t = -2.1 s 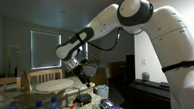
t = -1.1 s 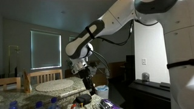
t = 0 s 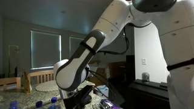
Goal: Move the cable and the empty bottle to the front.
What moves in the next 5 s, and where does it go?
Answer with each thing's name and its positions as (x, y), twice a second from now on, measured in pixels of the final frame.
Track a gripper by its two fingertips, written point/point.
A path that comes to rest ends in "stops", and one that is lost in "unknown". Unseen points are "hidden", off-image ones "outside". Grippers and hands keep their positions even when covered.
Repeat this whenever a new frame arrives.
clear plastic bottle with blue cap: hidden hidden hidden hidden hidden hidden (71, 107) (73, 101) (73, 101) (70, 100) (69, 98)
gripper: outside outside outside outside outside outside outside (81, 98)/(76, 98) (79, 98)/(73, 98) (76, 96)/(70, 95) (73, 90)/(67, 90)

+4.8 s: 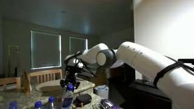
clear plastic bottle with blue cap: (68, 97) (72, 99) (73, 100) (73, 100) (72, 100) (71, 101) (71, 101) stops
gripper: (73, 91)/(68, 90) (75, 92)/(69, 92) (76, 93)/(71, 94) (76, 95)/(71, 96) (76, 94)/(70, 95) (75, 96)/(69, 96) (74, 97)/(69, 97) (74, 97)/(68, 97) (74, 98)/(68, 98) (76, 99)/(66, 99) (74, 99)/(68, 99)

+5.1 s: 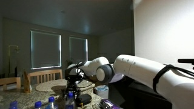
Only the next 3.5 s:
gripper: (74, 99)/(67, 99) (74, 98)/(64, 98) (75, 96)/(63, 96) (77, 87)/(63, 87) (85, 67)/(73, 68) (87, 51)/(76, 55) (86, 42)/(76, 47) (92, 40)/(81, 42)

